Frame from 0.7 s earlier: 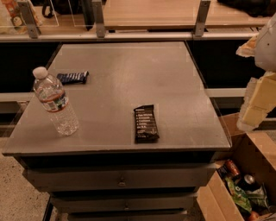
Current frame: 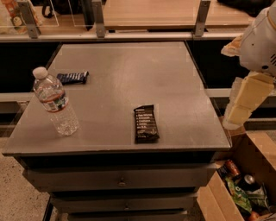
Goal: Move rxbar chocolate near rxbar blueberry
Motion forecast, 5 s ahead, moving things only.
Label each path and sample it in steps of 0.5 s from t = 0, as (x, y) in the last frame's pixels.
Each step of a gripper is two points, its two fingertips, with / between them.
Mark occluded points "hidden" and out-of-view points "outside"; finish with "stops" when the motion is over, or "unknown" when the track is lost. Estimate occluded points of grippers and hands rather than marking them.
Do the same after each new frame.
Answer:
black chocolate rxbar: (146, 124) (146, 124) (146, 124) (146, 124) (146, 124) (145, 123) (144, 123) (143, 123) (142, 124) (142, 118) (144, 100)
robot gripper: (229, 126)/(223, 51) (202, 125)/(193, 56) (174, 124)/(164, 61) (167, 129)/(157, 73) (163, 136)/(154, 84) (159, 137)/(152, 90) (155, 137)/(149, 97) (152, 137)/(147, 103) (151, 134)/(146, 109) (149, 123)/(147, 110) (151, 100)/(149, 95)

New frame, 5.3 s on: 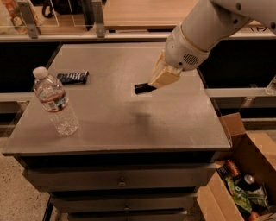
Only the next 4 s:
black chocolate rxbar: (145, 88) (139, 71) (124, 60) (115, 61) (106, 62) (106, 61) (107, 60) (102, 66) (96, 71)
robot gripper: (153, 86)/(151, 82) (146, 69)/(144, 65) (132, 58)/(130, 54) (123, 59)/(120, 55) (113, 60)/(110, 56) (114, 59)/(111, 56) (114, 58)/(112, 55) (108, 62)/(105, 59) (102, 66)/(99, 63)

